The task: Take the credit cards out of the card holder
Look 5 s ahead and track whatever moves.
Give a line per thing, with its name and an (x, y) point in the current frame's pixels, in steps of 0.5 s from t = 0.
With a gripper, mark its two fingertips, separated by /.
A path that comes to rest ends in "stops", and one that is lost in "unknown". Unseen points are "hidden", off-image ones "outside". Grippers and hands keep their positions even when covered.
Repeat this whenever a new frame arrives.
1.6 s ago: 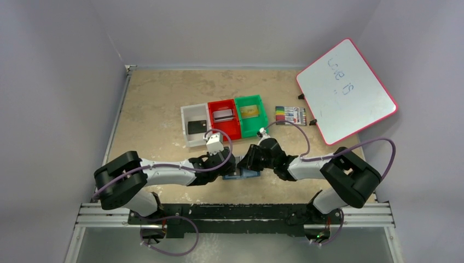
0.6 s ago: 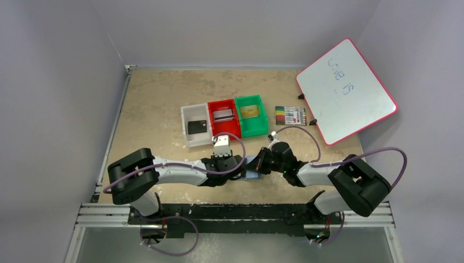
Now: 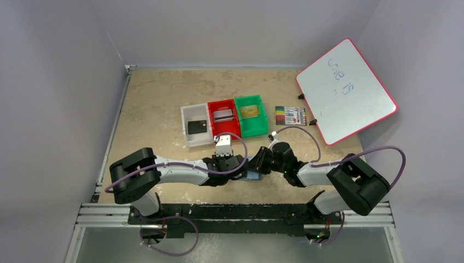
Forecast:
black credit card: (240, 166) (242, 166) (243, 166) (245, 165) (250, 158) (247, 148) (229, 131) (206, 125) (198, 126) (197, 126) hidden
robot's left gripper: (229, 166)/(232, 166) (230, 166)/(232, 166) (229, 166)/(231, 166) (228, 166)/(232, 166) (224, 164)/(231, 162) (191, 149)/(211, 144) (148, 136)/(170, 126) (125, 143)/(145, 127) (116, 145)/(134, 127) (111, 147)/(126, 128) (112, 146)/(127, 128)
robot's right gripper: (244, 165)/(246, 166) (243, 165)/(245, 166) (245, 164)/(245, 164) (250, 164)/(250, 164) (253, 158)/(253, 158) (255, 150)/(255, 150) (233, 135)/(233, 135) (206, 115)/(206, 115) (202, 116)/(202, 116) (194, 118)/(194, 118) (195, 121)/(195, 121)

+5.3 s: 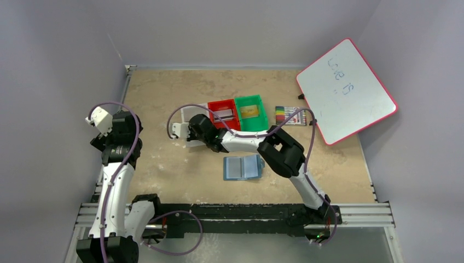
black credit card: hidden hidden hidden (196, 127) hidden hidden hidden hidden hidden (200, 118) (200, 118)
robot's left gripper: (112, 146)/(127, 128) (112, 146)/(127, 128) (112, 146)/(128, 128) (112, 146)/(128, 128) (113, 146)/(129, 128) (114, 145)/(130, 127) (114, 145)/(130, 127) (115, 144)/(131, 127) (115, 144)/(132, 127) (116, 144)/(133, 127) (129, 142)/(145, 127)
robot's right gripper: (195, 123)/(195, 123) (194, 126)/(194, 125) (188, 123)/(189, 122) (194, 125)/(194, 125) (195, 135)/(195, 135) (194, 131)/(194, 131) (195, 125)/(195, 125) (198, 119)/(198, 119) (198, 116)/(199, 115) (195, 110)/(200, 106) (225, 142)/(233, 140)

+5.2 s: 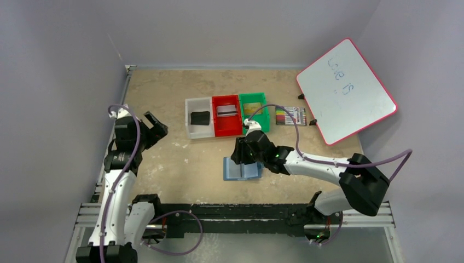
robot's left gripper: (151, 139)/(165, 127) (192, 151)/(206, 146) (190, 151)/(204, 145) (186, 151)/(201, 145) (189, 152)/(204, 146) (204, 156)/(217, 151) (201, 156)/(214, 150) (189, 153)/(202, 145) stops
robot's right gripper: (231, 156)/(239, 155) (233, 162)/(242, 161) (230, 165)/(239, 162) (229, 164)/(238, 162) (232, 159)/(232, 159) (234, 158)/(234, 158) (229, 158)/(239, 156) (224, 170)/(235, 164) (228, 168)/(232, 166) (225, 168)/(235, 162) (228, 171)/(237, 166)

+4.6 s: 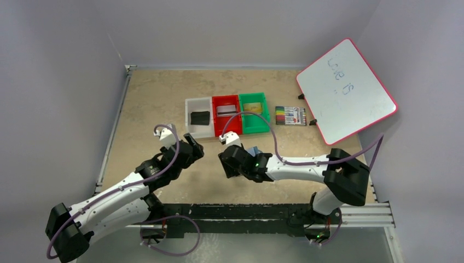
blue card holder: (244, 161) (245, 161) (246, 160) (246, 159) (246, 159) (245, 158) (228, 162) (229, 164) (233, 164) stops
black credit card: hidden hidden hidden hidden (237, 161) (237, 161) (221, 165) (222, 167) (227, 168) stops
robot's left gripper: (187, 154)/(201, 146) (188, 154)/(201, 146) (188, 154)/(202, 147) (189, 154)/(202, 147) (189, 154)/(202, 146) (190, 154)/(203, 147) (191, 153)/(205, 146) (211, 154)/(222, 147) (226, 157)/(235, 150) (232, 157)/(238, 152) (240, 153)/(246, 148)
robot's right gripper: (225, 168)/(235, 162) (229, 170)/(235, 167) (228, 166)/(238, 161) (232, 167)/(242, 161) (232, 164)/(236, 162) (238, 161)/(238, 161) (223, 160)/(223, 160) (227, 164)/(227, 164) (232, 165)/(232, 165) (232, 163)/(235, 164) (244, 159)/(246, 159)

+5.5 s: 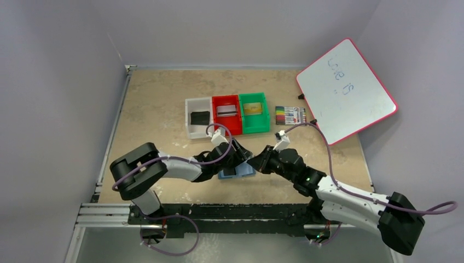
black credit card: (229, 168) (228, 168) (228, 168) (228, 167) (229, 167) (230, 166) (233, 167) (238, 168) stops
robot's left gripper: (244, 157)/(251, 153) (233, 147)/(242, 142) (218, 152)/(228, 147) (221, 160)/(231, 157) (222, 166)/(229, 163) (224, 165)/(225, 165) (226, 166)/(226, 166) (227, 165)/(227, 165) (224, 167)/(229, 166) (235, 166)/(239, 165) (234, 168)/(235, 167)
robot's right gripper: (248, 161)/(249, 161) (241, 164)/(242, 164) (228, 161)/(230, 161) (232, 162)/(234, 162) (233, 163)/(234, 164) (234, 164)/(235, 164) (237, 164)/(237, 164) (243, 165)/(243, 165) stops

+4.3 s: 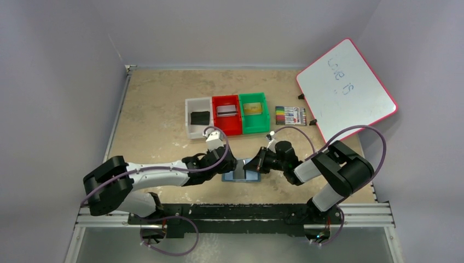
black credit card: (239, 169) (239, 169) (239, 169) (242, 169) (244, 169) (247, 166) (254, 155) (259, 144) (244, 134) (221, 120) hidden
robot's left gripper: (231, 162)/(236, 161) (234, 167)/(237, 167) (234, 167)/(235, 167) (234, 167)/(235, 167) (234, 167)/(235, 167) (236, 167)/(236, 167) (234, 167)/(234, 167) (220, 159)/(226, 158) (172, 140)/(187, 134) (137, 140)/(153, 129) (129, 139)/(144, 127)
robot's right gripper: (244, 167)/(244, 167) (243, 167)/(243, 167) (244, 167)/(244, 168) (246, 167)/(246, 167) (249, 166)/(249, 166) (246, 165)/(246, 165) (254, 159)/(254, 159) (264, 142)/(264, 142) (247, 131)/(247, 131) (224, 121)/(224, 121) (200, 112)/(200, 112)

